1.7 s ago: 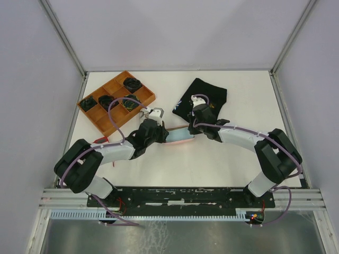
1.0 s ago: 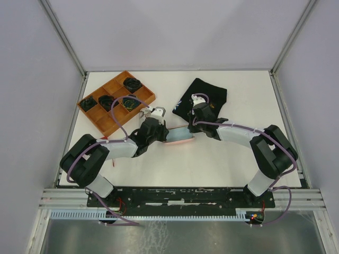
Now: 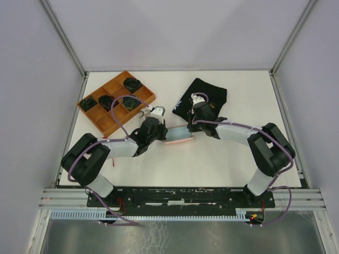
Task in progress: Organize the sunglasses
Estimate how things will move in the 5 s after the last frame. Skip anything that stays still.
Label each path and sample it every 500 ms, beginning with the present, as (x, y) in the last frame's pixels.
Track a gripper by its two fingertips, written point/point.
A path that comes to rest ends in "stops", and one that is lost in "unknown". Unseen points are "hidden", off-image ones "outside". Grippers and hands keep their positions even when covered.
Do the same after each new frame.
robot's left gripper: (167, 129)/(167, 129) (166, 129)/(167, 129) (163, 129)/(167, 129) (162, 126)/(168, 127) (156, 120)/(163, 121) (148, 126)/(156, 126) (147, 128)/(155, 128) (147, 128)/(155, 128) (147, 129)/(155, 129) (144, 130)/(152, 130) (112, 137)/(120, 132)
robot's right gripper: (189, 126)/(189, 126) (188, 126)/(189, 126) (187, 126)/(191, 125) (187, 122)/(192, 121) (186, 119)/(191, 118) (186, 120)/(191, 119) (187, 123)/(191, 122) (189, 129)/(193, 128) (189, 136)/(193, 135) (189, 137)/(193, 136) (191, 135)/(196, 134)

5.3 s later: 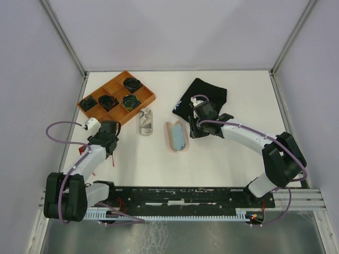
red sunglasses: (97, 153) (97, 153) (99, 155) (100, 147) (122, 139) (168, 144) (201, 153) (205, 154) (208, 155) stops
robot's left gripper: (102, 146)/(110, 139) (106, 145)/(111, 140) (105, 144)/(105, 144) (98, 135)/(98, 135) (142, 119)/(142, 119) (186, 150)/(186, 150) (219, 169)/(219, 169) (224, 173)/(224, 173) (217, 169)/(217, 173) (213, 151)/(215, 156) (176, 114)/(183, 117)
robot's right gripper: (191, 135)/(196, 134) (191, 135)/(196, 134) (191, 135)/(196, 134) (193, 132)/(198, 131) (208, 117)/(214, 117) (225, 112)/(232, 112) (250, 113)/(257, 114) (247, 118)/(255, 120) (245, 121)/(254, 123) (252, 120)/(262, 123) (215, 132)/(225, 132)

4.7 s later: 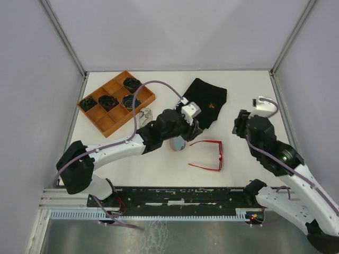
red sunglasses: (209, 156) (209, 156) (209, 156) (209, 156) (209, 156) (209, 156) (211, 154) (210, 149) (202, 140) (197, 136) (193, 129)
robot's left gripper: (198, 126)/(203, 131) (165, 118)/(172, 121) (161, 124)/(168, 127) (162, 124)/(169, 127) (162, 125)/(170, 127) (162, 125)/(170, 127) (163, 125)/(170, 127) (163, 123)/(170, 125) (161, 108)/(169, 110) (165, 111)/(173, 113) (167, 108)/(178, 110)
robot's right gripper: (235, 120)/(246, 121) (215, 144)/(224, 144) (219, 152)/(225, 152) (219, 154)/(223, 154) (220, 155)/(222, 156) (220, 155)/(222, 155) (221, 155)/(221, 155) (226, 145)/(226, 145) (213, 136)/(213, 136) (207, 132)/(207, 132) (206, 125)/(206, 125)

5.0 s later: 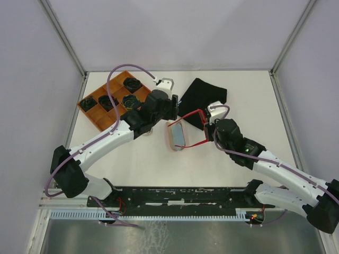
red sunglasses: (192, 129) (194, 120) (194, 120) (194, 120) (197, 119) (209, 110) (208, 102) (205, 107) (201, 111) (199, 117) (200, 119)
robot's left gripper: (167, 107)/(178, 109) (168, 103)/(179, 104) (175, 107)/(186, 109) (184, 109)/(194, 111) (187, 111)/(197, 114) (176, 110)/(187, 114) (176, 120)/(186, 125) (177, 115)/(187, 119) (180, 114)/(190, 118) (183, 116)/(193, 121) (179, 117)/(189, 122)
robot's right gripper: (206, 124)/(206, 124) (207, 117)/(207, 117) (207, 117)/(207, 117) (202, 118)/(202, 118) (202, 118)/(202, 118) (220, 107)/(220, 107) (217, 99)/(217, 99) (211, 105)/(211, 105) (204, 110)/(204, 110) (198, 117)/(198, 117) (202, 115)/(202, 115)

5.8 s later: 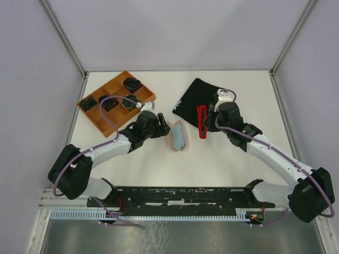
pink glasses case: (176, 136) (176, 136) (176, 136) (176, 137) (168, 137) (165, 141) (164, 144) (167, 144) stops
light blue cleaning cloth: (178, 137) (178, 137) (178, 137) (178, 139) (170, 139) (166, 142) (165, 145) (168, 145) stops
red sunglasses: (202, 122) (203, 123) (203, 123) (203, 123) (201, 125) (201, 125) (197, 126) (187, 129) (179, 135) (175, 139) (173, 141)
robot's left gripper: (159, 130)/(169, 128) (165, 135)/(173, 133) (168, 136)/(173, 135) (168, 135)/(171, 135) (160, 134)/(162, 134) (154, 138)/(159, 138) (155, 138)/(162, 138) (159, 138)/(166, 138) stops
robot's right gripper: (205, 122)/(205, 122) (205, 124)/(205, 124) (206, 123)/(206, 123) (205, 123)/(205, 123) (204, 124)/(204, 124) (203, 125)/(203, 125) (201, 126)/(201, 126) (188, 129)/(188, 129) (180, 135)/(180, 135) (176, 142)/(176, 142) (174, 141)/(174, 141)

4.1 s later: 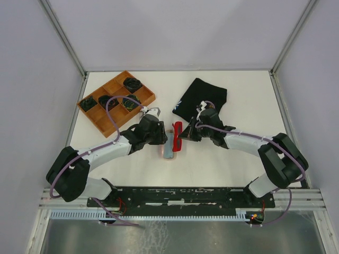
red sunglasses: (177, 137) (175, 139) (172, 142) stops
robot's right gripper: (179, 137)/(179, 137) (176, 141)/(176, 141) (174, 142)/(174, 142) (173, 143)/(173, 143) (172, 143)/(172, 143) (172, 143)/(172, 144) (173, 142)/(176, 143) (177, 141)/(181, 141) (176, 142)/(180, 143) (175, 143)/(178, 143) (173, 144)/(177, 144)

